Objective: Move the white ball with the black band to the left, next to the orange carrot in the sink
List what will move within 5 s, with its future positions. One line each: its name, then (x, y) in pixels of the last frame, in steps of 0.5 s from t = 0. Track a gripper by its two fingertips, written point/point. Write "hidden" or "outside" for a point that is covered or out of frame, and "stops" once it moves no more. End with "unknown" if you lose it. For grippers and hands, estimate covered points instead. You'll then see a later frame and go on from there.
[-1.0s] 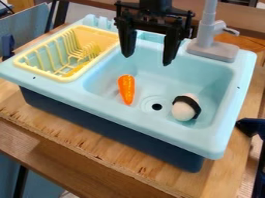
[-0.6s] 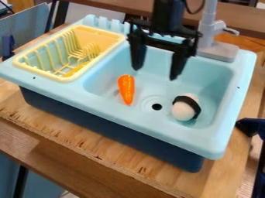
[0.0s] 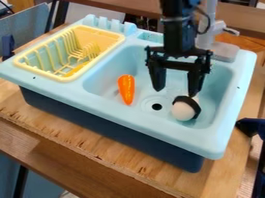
white ball with black band: (186, 107) (186, 107) (185, 107) (184, 108) (178, 110) (173, 98) (158, 91) (154, 89) (150, 86) (154, 91) (156, 93)
black robot gripper: (158, 91)/(192, 97) (157, 113)/(190, 119) (162, 108)/(194, 114) (165, 107)/(196, 112) (166, 117)/(189, 123) (161, 105)/(182, 112) (145, 97)/(166, 105) (142, 94)/(163, 102) (140, 92)/(159, 99) (141, 96)/(166, 102) (142, 99)/(170, 104)

